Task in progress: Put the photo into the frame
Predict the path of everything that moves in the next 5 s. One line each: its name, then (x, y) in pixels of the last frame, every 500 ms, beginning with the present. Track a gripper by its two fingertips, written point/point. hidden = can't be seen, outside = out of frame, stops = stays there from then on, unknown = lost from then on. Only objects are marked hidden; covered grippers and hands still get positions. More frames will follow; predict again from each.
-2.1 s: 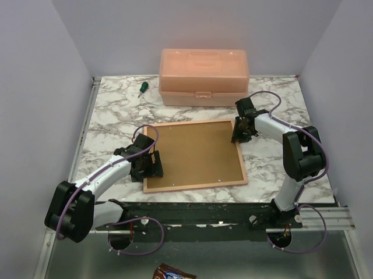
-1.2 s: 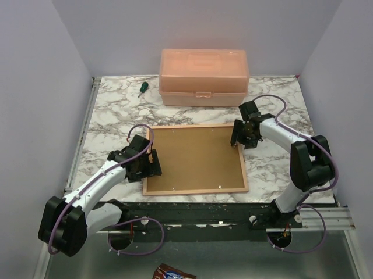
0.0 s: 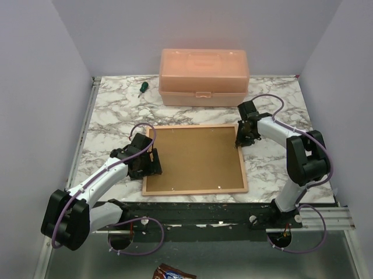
robot's left gripper: (144, 177)/(161, 173) (148, 182)/(166, 178) (143, 176)/(161, 172) (145, 170)/(160, 167) (150, 169)/(154, 168) (150, 168)/(152, 168) (144, 167)/(159, 163) (146, 171)/(157, 168) (150, 170)/(153, 169) (146, 179)/(161, 175) (141, 173)/(158, 168)
robot's right gripper: (237, 145)/(241, 146) (237, 148)/(250, 151) (237, 148)/(253, 151) (236, 148)/(252, 152) (236, 148)/(252, 152) (237, 147)/(252, 152) (238, 151)/(254, 156) (235, 159)/(250, 164) (234, 159)/(249, 165) (231, 161)/(245, 168) (225, 154)/(238, 161)

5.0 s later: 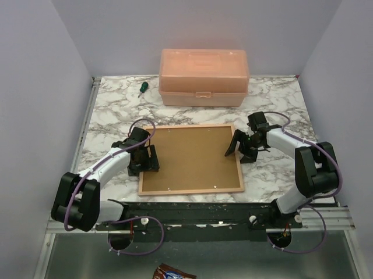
pink picture frame with photo: (190, 158) (187, 158) (187, 156) (188, 151) (188, 146) (184, 144) (179, 144) (170, 142) (165, 139) stops
robot's left gripper: (142, 174)/(158, 170) (133, 161)/(153, 155) (144, 160)/(165, 159) (160, 159)/(180, 165) (175, 162)/(192, 177) (187, 165)/(200, 183) (185, 164)/(191, 173) (178, 162)/(181, 167) (171, 157)/(174, 162) (167, 159)/(171, 164) (168, 161)/(171, 166)
robot's right gripper: (226, 155)/(239, 162) (224, 162)/(238, 168) (227, 183)/(240, 187) (232, 188)/(233, 188) (231, 176)/(232, 176) (229, 171)/(231, 171) (228, 169)/(230, 170) (216, 147)/(235, 151) (218, 130)/(235, 123) (221, 155)/(226, 128) (208, 157)/(205, 136)

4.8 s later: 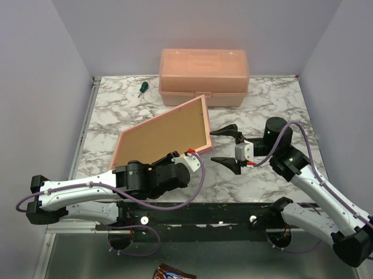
pink picture frame with photo: (163, 138) (162, 140) (153, 152) (150, 147) (150, 149) (166, 152) (177, 155) (179, 156) (179, 156) (181, 159) (191, 163)
robot's left gripper: (167, 160)/(171, 165) (167, 161)/(170, 166) (164, 144)/(184, 163) (161, 136)/(184, 154) (168, 144)/(190, 151) (166, 170)/(185, 168) (155, 178)/(173, 172) (147, 183)/(165, 176) (149, 183)/(164, 174) (152, 180)/(166, 172) (153, 173)/(168, 166)
robot's right gripper: (211, 158)/(210, 134) (202, 150)/(200, 142) (203, 151)/(202, 145) (205, 145)/(205, 139) (197, 139)/(199, 136) (219, 152)/(222, 154) (227, 155)/(233, 159) (230, 145)/(246, 151) (223, 140)/(237, 146) (220, 155)/(233, 159) (223, 174)/(236, 180)

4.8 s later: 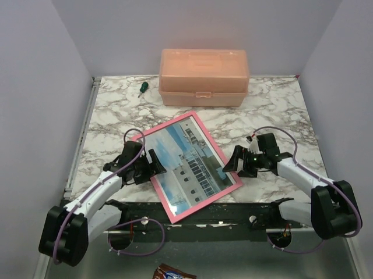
pink picture frame with photo: (186, 164) (199, 161) (207, 158) (206, 158) (206, 158) (206, 158) (206, 158) (207, 158) (207, 159) (209, 157) (207, 151)
robot's left gripper: (152, 178)/(166, 170) (159, 159)/(176, 155) (177, 146)/(196, 144) (161, 148)/(181, 150) (156, 167)/(176, 166) (163, 195)/(175, 190) (170, 192)/(180, 186) (172, 191)/(182, 185) (163, 182)/(176, 175) (161, 165)/(175, 158) (161, 145)/(176, 140)
robot's right gripper: (223, 169)/(236, 175) (222, 178)/(236, 184) (220, 198)/(235, 205) (217, 178)/(232, 184) (211, 159)/(228, 162) (222, 125)/(237, 132) (230, 112)/(245, 118) (230, 118)/(244, 123) (239, 131)/(253, 139) (246, 146)/(261, 154) (245, 149)/(259, 158)

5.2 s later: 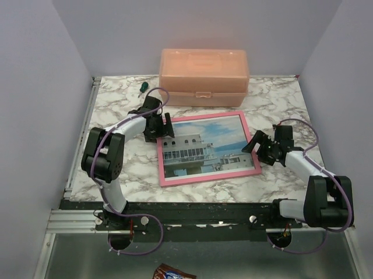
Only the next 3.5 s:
robot's left gripper: (159, 141)/(174, 136) (157, 140)/(174, 135) (148, 136)/(167, 132) (145, 139)/(164, 135) (132, 140)/(152, 139) (120, 141)/(141, 139) (113, 134)/(135, 131) (110, 126)/(131, 123)
robot's right gripper: (242, 150)/(256, 159) (241, 151)/(254, 161) (240, 147)/(253, 157) (243, 131)/(257, 140) (247, 127)/(262, 134) (254, 136)/(271, 141) (257, 134)/(275, 138) (253, 125)/(271, 127)

